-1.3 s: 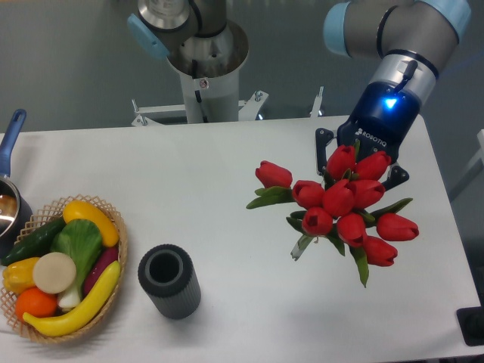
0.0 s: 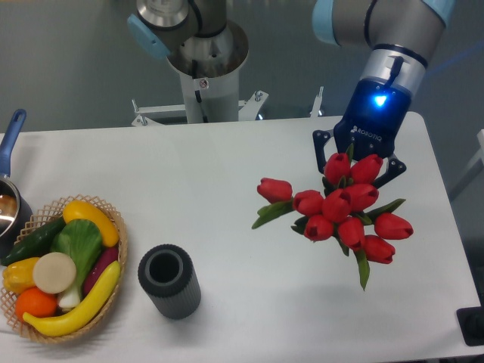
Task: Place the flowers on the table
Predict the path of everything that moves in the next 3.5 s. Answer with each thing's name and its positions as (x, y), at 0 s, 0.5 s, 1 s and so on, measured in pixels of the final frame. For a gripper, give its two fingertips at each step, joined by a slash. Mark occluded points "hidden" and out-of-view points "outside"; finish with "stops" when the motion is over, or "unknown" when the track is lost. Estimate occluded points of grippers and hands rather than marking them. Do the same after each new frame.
red tulip bouquet: (339, 210) (328, 225) (318, 241) (311, 252) (307, 259) stops
gripper: (342, 215)/(326, 208) (340, 209)/(326, 205) (332, 220)/(320, 216) (329, 233)/(319, 228) (327, 243)/(310, 232) (351, 240)/(311, 220) (389, 182)/(348, 157) (423, 125)/(387, 97)

